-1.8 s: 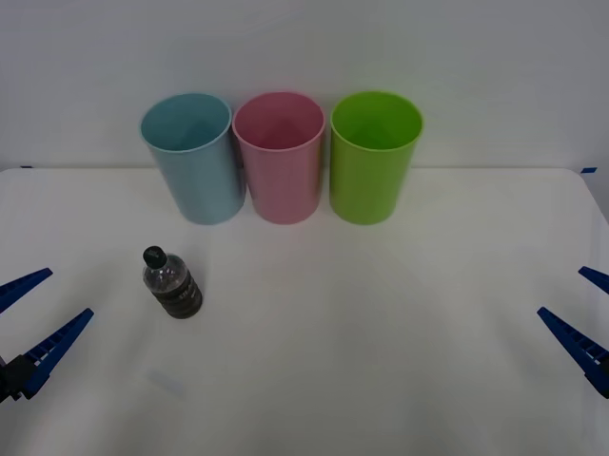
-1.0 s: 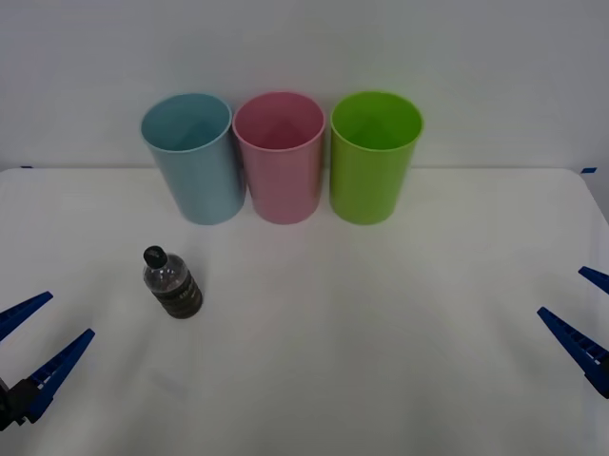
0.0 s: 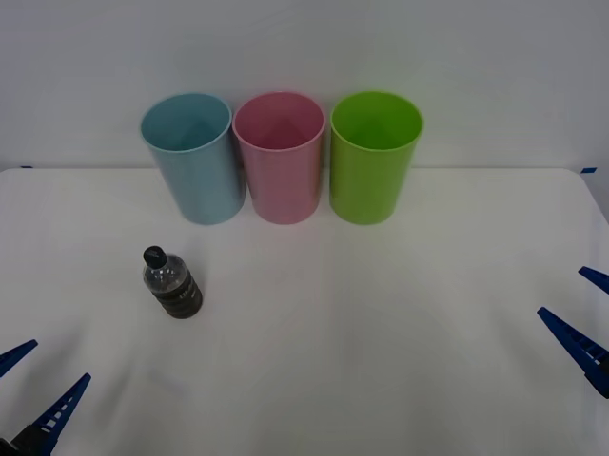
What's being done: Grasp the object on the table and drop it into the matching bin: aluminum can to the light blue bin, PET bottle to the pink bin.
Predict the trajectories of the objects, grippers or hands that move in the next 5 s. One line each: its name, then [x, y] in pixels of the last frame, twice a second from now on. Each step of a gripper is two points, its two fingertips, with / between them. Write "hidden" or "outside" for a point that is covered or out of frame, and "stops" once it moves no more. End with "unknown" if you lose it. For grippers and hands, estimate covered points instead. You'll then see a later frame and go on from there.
plastic bottle with black cap: [172, 284] [172, 284] [172, 284] [172, 284] [172, 284] [170, 283] [167, 281] [162, 280] [146, 269] [127, 227] [110, 150]
robot's left gripper: [85, 377]/[36, 346] [111, 362]/[64, 335] [148, 329]/[101, 306] [174, 310]/[130, 287] [196, 292]/[153, 270] [207, 285]/[166, 263] [198, 280]/[174, 267] [184, 274]/[174, 268] [171, 267]/[160, 262] [153, 223]/[141, 219] [141, 142]/[130, 139]

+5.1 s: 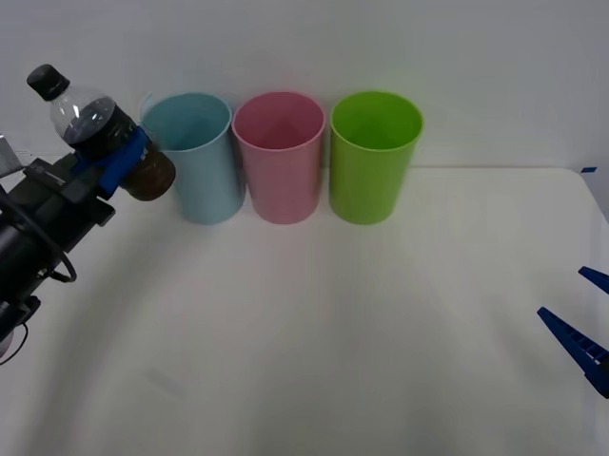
plastic bottle with black cap: [108, 137] [148, 73] [204, 50] [245, 36] [262, 53] [273, 100] [284, 147] [287, 160] stops
robot's left gripper: [139, 129]/[129, 126] [179, 64]/[167, 63] [239, 43]/[227, 42] [271, 27]/[258, 26] [282, 28]/[269, 26] [302, 31]/[252, 24] [297, 33]/[246, 27] [267, 49]/[217, 43] [210, 77]/[161, 67] [151, 154]/[104, 132] [127, 242]/[84, 213]

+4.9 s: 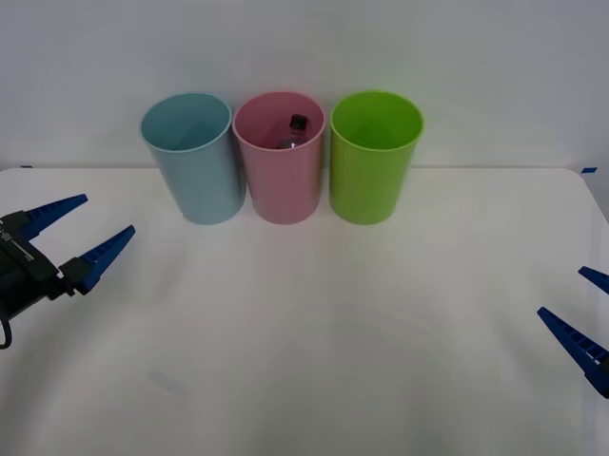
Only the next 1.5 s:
robot's left gripper: [129, 233]/[86, 204] [113, 290]/[71, 258] [101, 327]/[64, 291] [107, 328]/[68, 294]

